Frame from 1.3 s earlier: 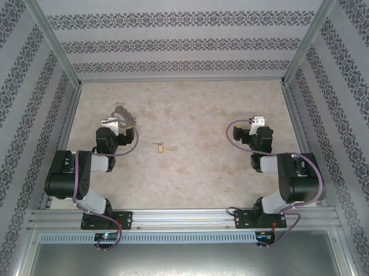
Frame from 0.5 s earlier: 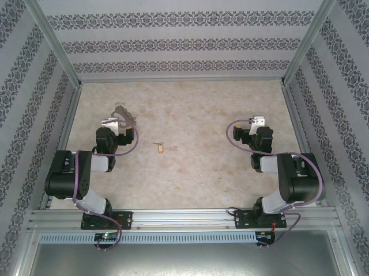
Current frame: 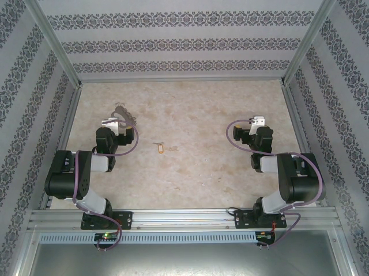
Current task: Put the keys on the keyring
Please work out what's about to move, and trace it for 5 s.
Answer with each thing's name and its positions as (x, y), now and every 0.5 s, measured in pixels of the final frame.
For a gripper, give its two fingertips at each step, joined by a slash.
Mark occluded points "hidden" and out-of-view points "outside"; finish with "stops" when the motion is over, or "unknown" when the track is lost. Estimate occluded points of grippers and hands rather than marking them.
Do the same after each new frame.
metal plate with keyrings: (123, 116) (123, 116) (123, 116) (123, 116) (123, 116) (123, 116) (123, 116) (125, 123) (128, 141) (130, 152) hidden
robot's left gripper: (110, 127)/(129, 128) (110, 127)/(129, 128) (110, 127)/(129, 128) (107, 122)/(127, 123) (110, 110)/(129, 105) (116, 117)/(133, 111) (123, 118)/(134, 115) (126, 124)/(133, 121) (129, 142)/(136, 139) (142, 167)/(151, 165) (132, 157)/(145, 151)
robot's right gripper: (238, 126)/(258, 126) (238, 126)/(257, 126) (238, 126)/(257, 126) (235, 118)/(255, 117) (206, 106)/(227, 103) (189, 105)/(209, 101) (193, 106)/(212, 102) (196, 106)/(216, 103) (201, 108)/(220, 106) (215, 100)/(235, 100) (216, 111)/(235, 112)

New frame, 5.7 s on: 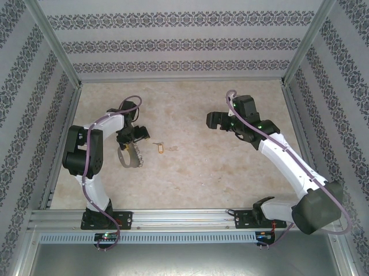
metal plate with keyrings: (130, 154) (138, 165) (139, 174) (139, 174) (138, 174) (138, 174) (138, 174) (146, 171) (155, 167) (168, 156) (175, 133)
robot's left gripper: (130, 147)/(145, 140) (139, 158)/(152, 154) (137, 151)/(152, 146) (135, 175)/(144, 173) (141, 176)/(148, 175) (144, 171)/(149, 172) (147, 170)/(150, 171) (147, 169)/(147, 169) (154, 160)/(154, 160) (169, 151)/(169, 151) (175, 123)/(175, 123)
robot's right gripper: (210, 118)/(230, 119) (209, 116)/(229, 117) (209, 114)/(228, 116) (206, 126)/(225, 128) (207, 130)/(226, 131) (208, 131)/(227, 134) (209, 131)/(227, 133) (209, 131)/(228, 134) (207, 127)/(225, 128) (196, 132)/(205, 129) (188, 132)/(194, 126)

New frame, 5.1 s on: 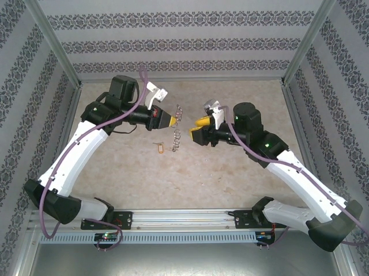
metal plate with keyrings: (176, 128) (179, 124) (180, 123) (180, 122) (180, 122) (179, 123) (179, 117) (179, 108) (180, 107) (180, 105) (180, 110)
robot's left gripper: (175, 121)/(175, 121) (177, 115)/(177, 115) (177, 114)/(177, 114) (178, 113)/(178, 113) (178, 113)/(178, 113) (174, 112)/(177, 115) (157, 106)/(165, 118) (162, 87)/(167, 96) (170, 80)/(173, 89) (175, 88)/(178, 98) (177, 89)/(178, 94)
robot's right gripper: (189, 131)/(195, 124) (186, 121)/(192, 113) (181, 119)/(187, 108) (180, 117)/(183, 111) (183, 112)/(183, 111) (184, 113)/(184, 112) (185, 107)/(185, 106) (184, 96)/(184, 96) (183, 94)/(183, 93) stops

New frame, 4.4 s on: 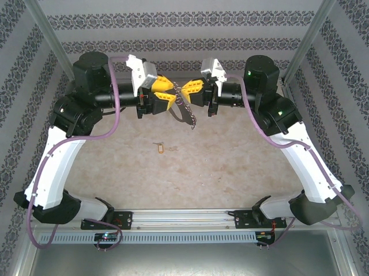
metal plate with keyrings: (180, 105) (180, 109) (180, 113) (183, 113) (185, 111) (184, 108) (185, 109) (185, 109) (177, 110) (184, 108) (183, 105)
robot's left gripper: (173, 87)/(176, 98) (176, 88)/(178, 95) (179, 94)/(179, 95) (180, 96)/(180, 96) (181, 99)/(181, 99) (180, 92)/(180, 92) (180, 93)/(180, 93) (180, 93)/(180, 93) (177, 85)/(180, 95) (173, 87)/(175, 93) (175, 92)/(177, 99)
robot's right gripper: (182, 91)/(183, 91) (183, 92)/(183, 91) (184, 94)/(184, 94) (184, 96)/(184, 95) (197, 93)/(199, 89) (195, 97)/(197, 93) (187, 97)/(187, 92) (183, 95)/(184, 93) stops

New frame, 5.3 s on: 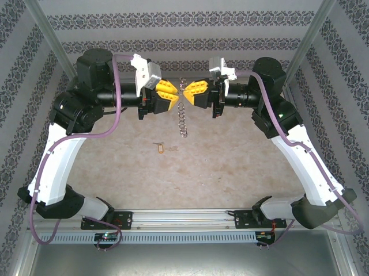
metal plate with keyrings: (183, 108) (182, 109) (184, 107) (185, 104) (186, 101) (187, 103) (188, 104) (186, 103) (185, 103) (187, 102) (189, 100)
robot's left gripper: (177, 92)/(178, 98) (178, 92)/(179, 96) (168, 88)/(169, 91) (166, 88)/(167, 91) (165, 86)/(166, 90) (173, 82)/(174, 89) (179, 80)/(180, 87) (178, 81)/(179, 88) (177, 87)/(179, 94) (180, 94)/(181, 102) (183, 95)/(183, 102)
robot's right gripper: (184, 94)/(184, 93) (185, 94)/(185, 93) (186, 94)/(186, 93) (188, 92)/(188, 91) (189, 90)/(189, 89) (189, 90)/(189, 89) (188, 89)/(188, 88) (188, 88)/(188, 87) (188, 86)/(188, 85) stops

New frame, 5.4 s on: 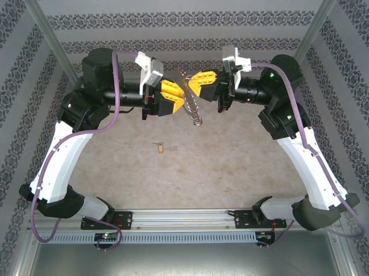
metal plate with keyrings: (189, 97) (189, 98) (190, 99) (190, 98) (190, 98) (190, 96) (189, 93) (189, 91) (190, 110) (185, 130) (179, 148)
robot's left gripper: (183, 94)/(184, 102) (185, 96)/(186, 103) (187, 95)/(188, 101) (187, 95)/(187, 99) (187, 95)/(187, 99) (179, 88)/(181, 97) (181, 93)/(183, 101) (181, 88)/(183, 94) (171, 93)/(174, 101) (170, 108)/(174, 114) (167, 116)/(171, 121)
robot's right gripper: (190, 83)/(190, 83) (190, 83)/(190, 82) (190, 83)/(190, 82) (190, 83)/(190, 83) (191, 82)/(191, 82) (191, 82)/(191, 81) (190, 78)/(191, 77) (192, 75)/(192, 75) (192, 97)/(193, 96) (188, 129)/(189, 129) (183, 137)/(183, 137)

